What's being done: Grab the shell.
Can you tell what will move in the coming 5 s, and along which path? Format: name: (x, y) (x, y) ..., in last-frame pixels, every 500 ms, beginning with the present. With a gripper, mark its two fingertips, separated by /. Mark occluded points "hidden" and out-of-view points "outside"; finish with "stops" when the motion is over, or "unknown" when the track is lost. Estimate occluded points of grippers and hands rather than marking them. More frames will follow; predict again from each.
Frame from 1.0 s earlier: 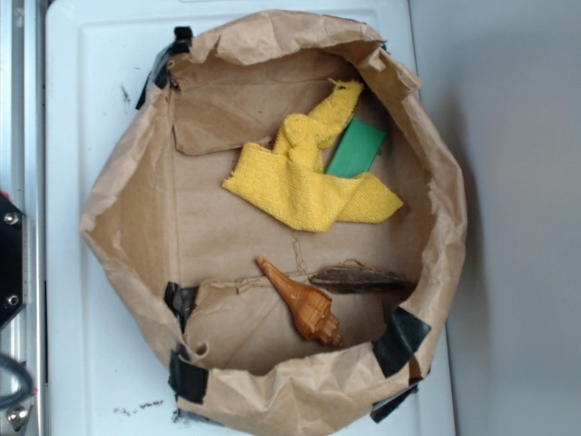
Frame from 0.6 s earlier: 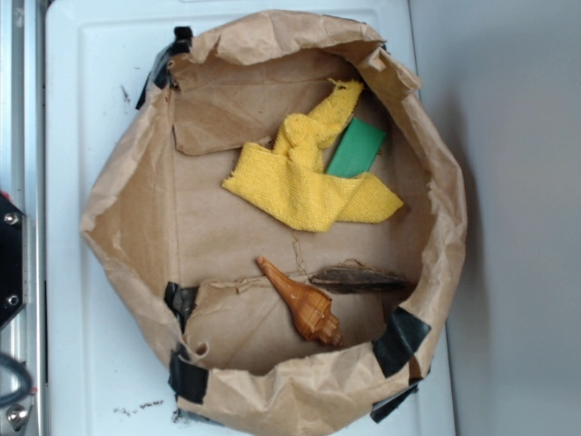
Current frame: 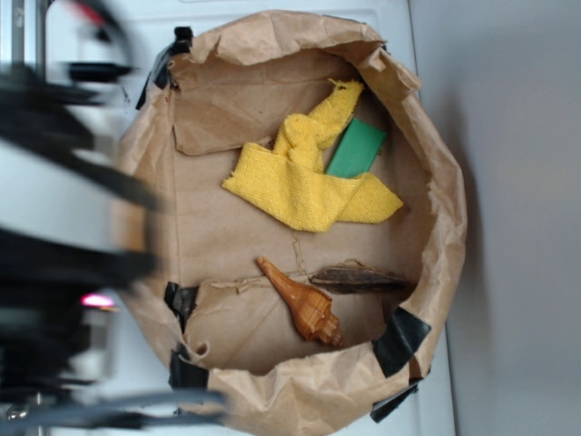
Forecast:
black robot gripper: (160, 202)/(156, 265) (207, 202)/(202, 273) (254, 202)/(248, 280) (307, 230)/(300, 309) (320, 247)/(314, 322) (318, 253)/(312, 325) (318, 247)/(311, 324) (334, 252)/(327, 326) (368, 263)/(361, 332) (358, 268)/(352, 331) (341, 275)/(334, 331)

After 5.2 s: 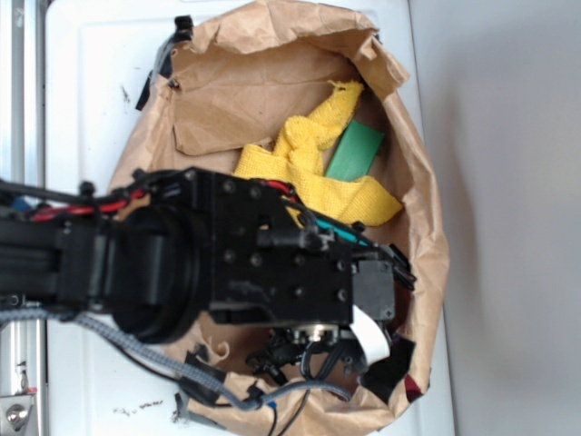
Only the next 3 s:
orange-brown spiral shell: hidden hidden (325, 318) hidden hidden hidden (281, 302)
black robot gripper: (334, 277)/(327, 332) (311, 272)/(299, 332) (325, 247)/(289, 313) (340, 274)/(306, 338) (343, 297)/(313, 353) (329, 310)/(304, 353) (296, 271)/(271, 316)

